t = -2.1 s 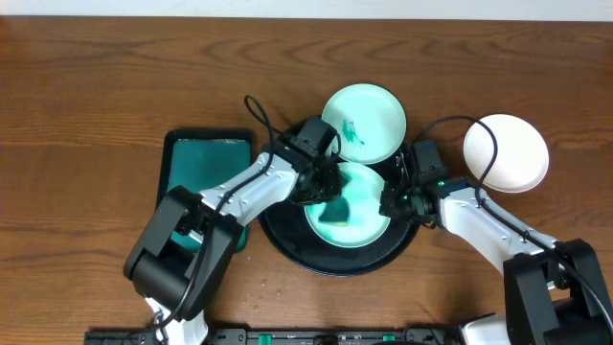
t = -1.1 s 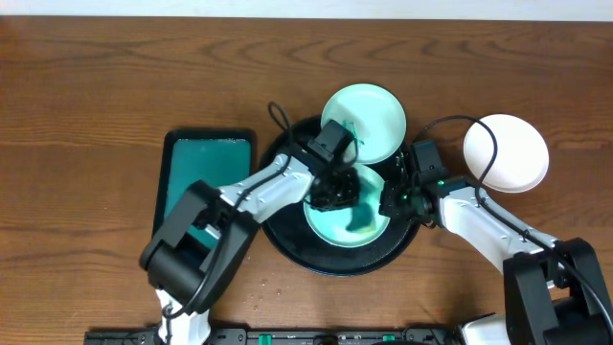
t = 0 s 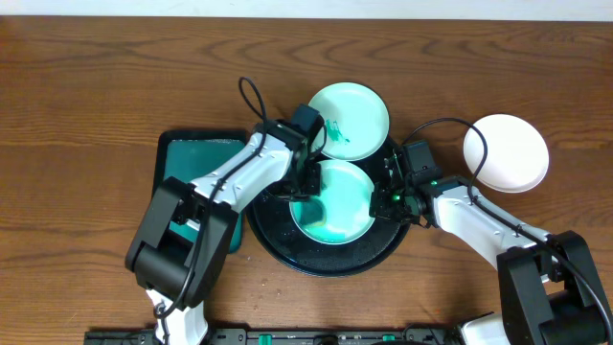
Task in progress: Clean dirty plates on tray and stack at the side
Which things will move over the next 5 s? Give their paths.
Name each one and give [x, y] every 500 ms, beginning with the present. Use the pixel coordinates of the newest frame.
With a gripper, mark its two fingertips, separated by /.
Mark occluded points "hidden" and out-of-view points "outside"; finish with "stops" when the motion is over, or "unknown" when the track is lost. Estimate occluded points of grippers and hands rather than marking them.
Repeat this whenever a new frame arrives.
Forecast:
mint green plate: [332, 201] [334, 204] [334, 204] [334, 204] [330, 204] [324, 203] [352, 221] [356, 232] [323, 204] [324, 182] [336, 179]
green and yellow sponge: [310, 209] [345, 217] [343, 214] [287, 202] [228, 196] [223, 195] stops
robot's left gripper: [305, 201]/[307, 201] [352, 212]/[354, 212] [344, 203]/[346, 203] [282, 184]/[284, 185] [215, 175]/[218, 175] stops
robot's right gripper: [374, 209]/[374, 209] [375, 210]/[375, 210] [375, 211]/[375, 211] [373, 211]/[373, 211] [362, 214]/[362, 214] [356, 214]/[356, 214] [399, 221]/[399, 221] [400, 250]/[400, 250] [364, 184]/[364, 184] [369, 167]/[369, 167] [389, 164]/[389, 164]

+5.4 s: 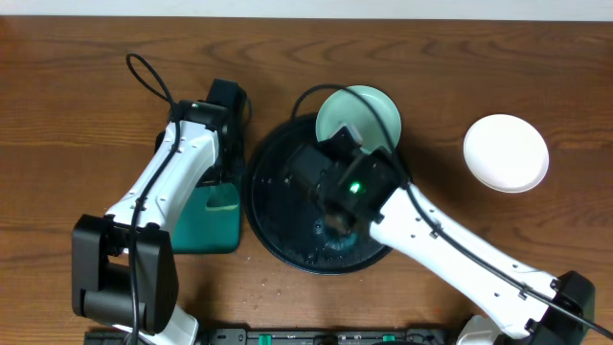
mint green plate: [345, 177] [364, 173] [359, 154] [360, 149] [362, 147] [362, 147] [361, 147] [361, 147] [366, 148] [402, 153] [486, 156]
green and yellow sponge: [221, 195] [221, 195] [221, 195] [219, 193] [204, 191] [197, 196] [201, 204] stops
robot's left gripper: [214, 178]/[217, 178] [215, 178]/[217, 178] [215, 178]/[217, 178] [212, 176]/[214, 175] [178, 179]/[180, 178] [188, 187]/[190, 186] [189, 190]/[191, 189] [178, 198]/[205, 185] stops
robot's right gripper: [387, 164]/[387, 164] [374, 151]/[374, 151] [352, 134]/[352, 134] [353, 133]/[353, 133] [356, 130]/[356, 130] [356, 130]/[356, 130] [355, 130]/[355, 130] [355, 130]/[355, 130] [363, 138]/[363, 138] [447, 134]/[447, 134] [554, 169]/[554, 169]

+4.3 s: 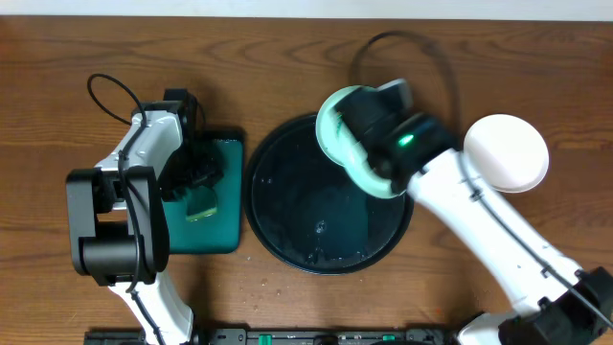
mint green plate: [374, 151] [458, 155] [519, 159] [514, 157] [508, 153] stops
mint green plate: [358, 127] [358, 127] [358, 127] [358, 127] [358, 127] [357, 127] [356, 128] [346, 129] [330, 160] [325, 180] [325, 186]
robot's right gripper: [420, 136]/[420, 136] [536, 149]/[536, 149] [551, 191]/[551, 191] [548, 178]/[553, 189] [498, 149]/[504, 155] [409, 121]/[430, 124] [387, 123]/[406, 126] [379, 123]/[379, 123] [370, 152]/[370, 152] [364, 183]/[364, 183] [366, 181]/[366, 181]

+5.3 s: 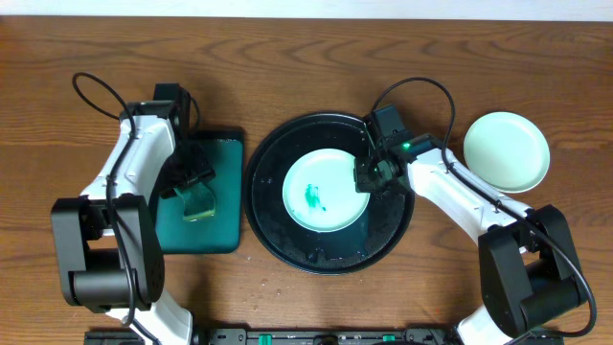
mint green plate: [326, 190] [327, 191] [328, 192] [329, 194] [320, 193] [316, 196] stops
green and yellow sponge: [197, 202] [202, 196] [206, 190] [217, 179] [280, 178] [301, 195] [305, 195] [309, 195] [319, 203] [333, 216] [335, 202]
robot's left gripper: [176, 194]/[202, 182] [191, 196]/[199, 192] [196, 192]/[198, 191] [219, 169]/[221, 169] [290, 178]/[292, 178] [299, 195]/[300, 195] [345, 208]/[347, 208] [319, 201]/[321, 200] [281, 204]/[283, 204] [327, 222]/[329, 222] [329, 198]/[331, 198]
robot's right gripper: [366, 180]/[366, 180] [367, 182]/[367, 182] [369, 189]/[369, 189] [368, 189]/[368, 189] [357, 192]/[357, 192] [355, 194]/[355, 194] [356, 195]/[356, 195] stops

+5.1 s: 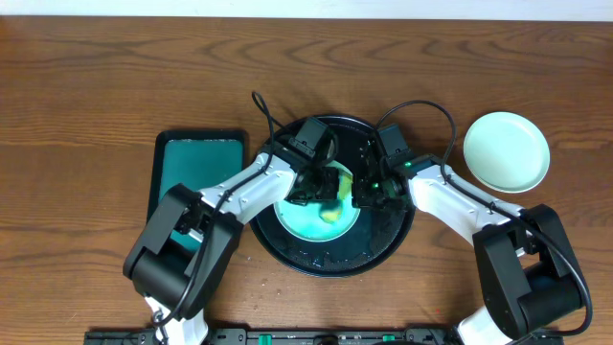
mint green plate: [317, 200] [315, 199] [315, 201] [315, 201] [315, 199] [315, 199] [323, 209] [322, 207] [309, 176] [334, 171] [353, 167]
green and yellow sponge: [335, 197] [289, 194] [308, 213] [311, 207] [259, 207] [203, 211] [204, 211] [205, 211] [205, 208] [205, 201] [206, 198]
robot's left gripper: [325, 193]/[326, 193] [276, 192]/[278, 192] [295, 216]/[297, 216] [309, 208]/[311, 208] [223, 196]/[225, 195] [198, 197]/[200, 196] [199, 197]/[201, 196] [199, 197]/[201, 196] [199, 197]/[201, 196] [200, 180]/[202, 179] [191, 189]/[214, 181]
robot's right gripper: [357, 199]/[357, 199] [356, 199]/[356, 199] [355, 200]/[355, 200] [356, 201]/[356, 201] [355, 201]/[355, 201] [357, 176]/[357, 176] [413, 202]/[413, 202] [358, 198]/[358, 198] [357, 159]/[357, 159] [376, 152]/[376, 152] [397, 148]/[397, 148]

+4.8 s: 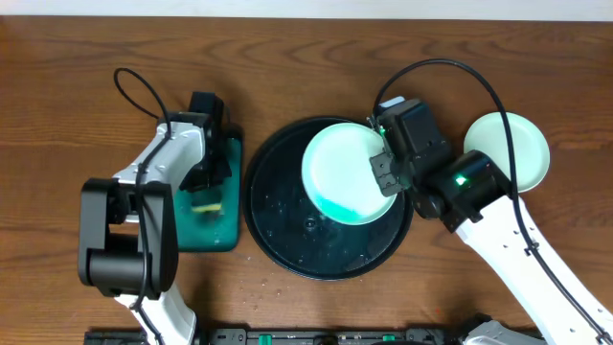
mint green plate: [350, 173] [359, 156] [366, 147] [370, 150] [371, 151] [331, 172] [397, 134] [487, 138] [506, 151] stops
robot's left gripper: [197, 186]/[207, 183] [184, 189]/[217, 179] [184, 189]/[217, 179] [184, 189]/[218, 178] [184, 189]/[218, 178] [184, 189]/[218, 178] [184, 189]/[218, 178] [184, 189]/[218, 178] [185, 189]/[219, 178] [186, 187]/[220, 176] [183, 178]/[218, 166]
robot's right gripper: [393, 154]/[393, 154] [392, 138]/[392, 138] [379, 136]/[379, 136] [375, 138]/[375, 138] [368, 135]/[368, 135] [359, 146]/[359, 146] [440, 133]/[440, 133] [544, 161]/[544, 161] [541, 178]/[542, 179] [524, 149]/[543, 176] [484, 121]/[523, 153]

